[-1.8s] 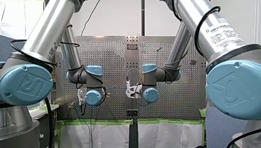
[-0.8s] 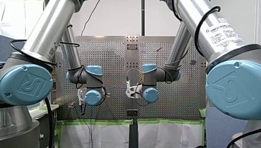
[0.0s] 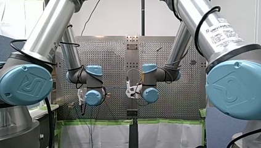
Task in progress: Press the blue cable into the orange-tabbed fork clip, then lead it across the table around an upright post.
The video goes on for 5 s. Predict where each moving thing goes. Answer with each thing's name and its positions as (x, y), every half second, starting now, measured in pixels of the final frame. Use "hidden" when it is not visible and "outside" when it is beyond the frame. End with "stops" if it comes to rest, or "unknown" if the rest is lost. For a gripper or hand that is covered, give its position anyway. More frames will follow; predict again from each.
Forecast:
blue cable: (96, 108) (96, 108) (96, 108) (96, 109) (95, 111) (95, 112) (95, 112) (95, 110) (94, 107) (92, 108) (91, 111)
robot's left gripper: (103, 90) (103, 90) (103, 90) (103, 90) (101, 94) (101, 97) (101, 97) (100, 95) (98, 86) (94, 90) (92, 97)
robot's right gripper: (140, 87) (140, 87) (140, 87) (140, 87) (140, 90) (140, 91) (140, 91) (144, 86) (145, 77) (140, 81) (137, 87)

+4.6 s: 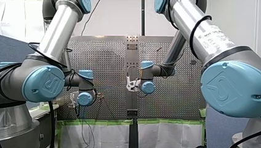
blue cable: (92, 109) (91, 112) (91, 113) (92, 113) (92, 114) (93, 115) (94, 114) (93, 114) (92, 114) (92, 115) (92, 117)
robot's left gripper: (93, 91) (92, 98) (95, 97) (96, 94) (96, 95) (97, 102) (100, 100) (95, 97) (93, 98) (94, 102) (93, 107)
robot's right gripper: (139, 82) (138, 89) (141, 100) (143, 95) (144, 102) (143, 105) (144, 104) (145, 104) (145, 106) stops

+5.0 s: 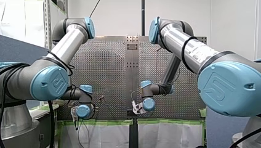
robot's left gripper: (93, 107) (94, 101) (93, 103) (94, 104) (93, 103) (94, 102) (95, 100) (95, 99) (93, 98) (89, 101) (89, 109)
robot's right gripper: (147, 107) (147, 107) (148, 107) (149, 107) (149, 107) (148, 107) (149, 107) (152, 105) stops

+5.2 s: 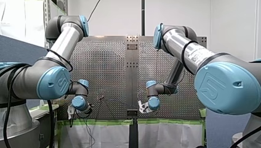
robot's left gripper: (90, 110) (91, 106) (93, 104) (96, 101) (96, 100) (95, 101) (96, 101) (101, 101) (108, 97) (108, 99) (107, 101)

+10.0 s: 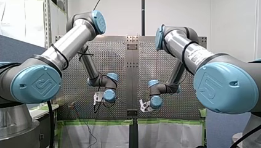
blue cable: (100, 110) (101, 105) (102, 102) (102, 98) (103, 96) (104, 94) (105, 92) (106, 91) (108, 89) (109, 88) (110, 87)
robot's left gripper: (112, 99) (114, 90) (116, 83) (117, 77) (118, 77) (119, 74) (121, 69) (125, 65) (128, 59) (131, 55) (132, 53)
robot's right gripper: (153, 107) (152, 96) (152, 85) (151, 72) (149, 58) (149, 44) (151, 40) (153, 38) (158, 36) (162, 35) (166, 36)

